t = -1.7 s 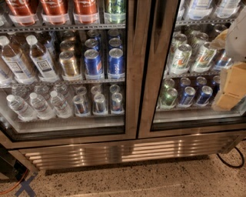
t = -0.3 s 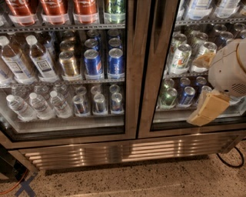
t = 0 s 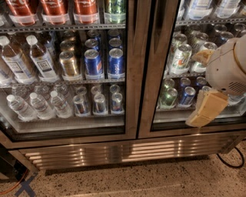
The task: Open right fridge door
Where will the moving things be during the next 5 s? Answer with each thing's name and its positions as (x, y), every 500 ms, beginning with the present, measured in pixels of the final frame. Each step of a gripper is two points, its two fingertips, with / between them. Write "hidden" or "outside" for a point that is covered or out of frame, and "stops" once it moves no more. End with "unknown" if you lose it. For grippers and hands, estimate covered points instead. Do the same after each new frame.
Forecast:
robot gripper: (192, 58)/(187, 123) (193, 51)/(185, 118) (210, 40)/(191, 112) (221, 32)/(197, 111) (233, 31)/(201, 109) (242, 33)/(205, 104) (244, 35)/(208, 90) (244, 39)/(210, 89) (244, 40)/(209, 90) (244, 42)/(212, 86) (244, 35)/(213, 70)

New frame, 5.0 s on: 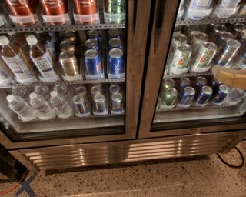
robot gripper: (244, 35)/(213, 70) (228, 33)/(205, 63) (212, 34)/(196, 57) (197, 35)/(188, 53) (184, 33)/(177, 51) (173, 30)/(167, 48) (171, 28)/(164, 47) (170, 25)/(163, 46) (171, 23)/(163, 46) (171, 21)/(164, 46) (171, 20)/(162, 48)

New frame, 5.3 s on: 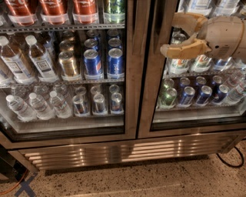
robot gripper: (170, 20)/(161, 50) (155, 21)/(150, 51) (151, 22)/(146, 45) (150, 23)/(149, 33) (151, 23)/(151, 30) (151, 25)/(151, 31) (151, 27)/(151, 32) (151, 27)/(151, 33) (152, 28)/(152, 33) (153, 29)/(153, 34) (155, 31)/(155, 36)

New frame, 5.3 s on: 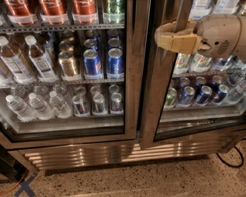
steel-framed glass fridge door: (196, 73) (196, 74) (196, 75) (197, 76) (197, 76) (198, 76) (198, 77) (198, 77) stops
robot gripper: (156, 32)/(156, 37) (158, 34)/(158, 39) (159, 35)/(159, 41) (160, 38)/(161, 44) (162, 40)/(163, 45) (165, 41)/(165, 47) (165, 41)/(166, 47) (166, 42)/(166, 47) (168, 43)/(168, 48) (170, 43)/(170, 49) (171, 45)/(171, 51)

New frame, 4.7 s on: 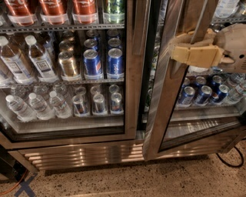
robot gripper: (170, 43)/(170, 49) (172, 46)/(172, 52) (174, 49)/(174, 55) (176, 51)/(176, 57) (177, 52)/(177, 58) (177, 52)/(178, 60) (176, 50)/(176, 63) (174, 44)/(184, 83) (173, 44)/(187, 89) (173, 44)/(184, 88) (173, 43)/(183, 88)

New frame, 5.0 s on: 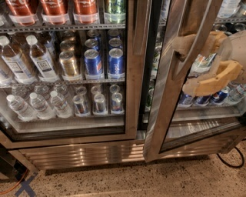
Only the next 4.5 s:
robot gripper: (173, 43)/(183, 88) (176, 43)/(186, 89) (183, 41)/(193, 90) (179, 38)/(185, 87) (180, 40)/(187, 90) (185, 43)/(193, 95) (187, 43)/(193, 97) (188, 43)/(194, 97) (191, 41)/(197, 94) (196, 41)/(200, 96)

